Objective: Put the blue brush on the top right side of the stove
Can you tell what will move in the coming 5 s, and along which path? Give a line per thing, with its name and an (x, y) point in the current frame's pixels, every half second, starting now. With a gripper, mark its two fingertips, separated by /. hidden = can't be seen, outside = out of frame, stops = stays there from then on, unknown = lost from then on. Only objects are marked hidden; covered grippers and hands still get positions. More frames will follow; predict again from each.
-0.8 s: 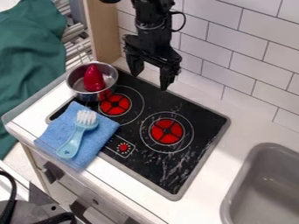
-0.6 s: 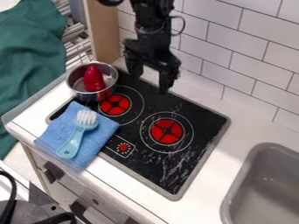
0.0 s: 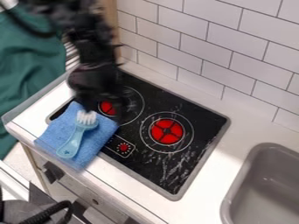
blue brush: (79, 132) (79, 132) (79, 132) (79, 132) (78, 132) (82, 125) (104, 106) (151, 101) (190, 116) (203, 125) (205, 125)
blue cloth: (77, 135) (77, 135) (77, 135) (77, 135) (77, 135) (81, 134) (85, 133) stops
black robot gripper: (87, 110)/(119, 122) (57, 130)/(90, 139) (64, 126)/(96, 132) (68, 124)/(99, 129) (71, 125)/(99, 129) (76, 117)/(103, 123) (98, 98)/(126, 106) (146, 93)/(173, 103) (183, 106)/(211, 116) (196, 116)/(224, 124) (196, 117)/(225, 127)

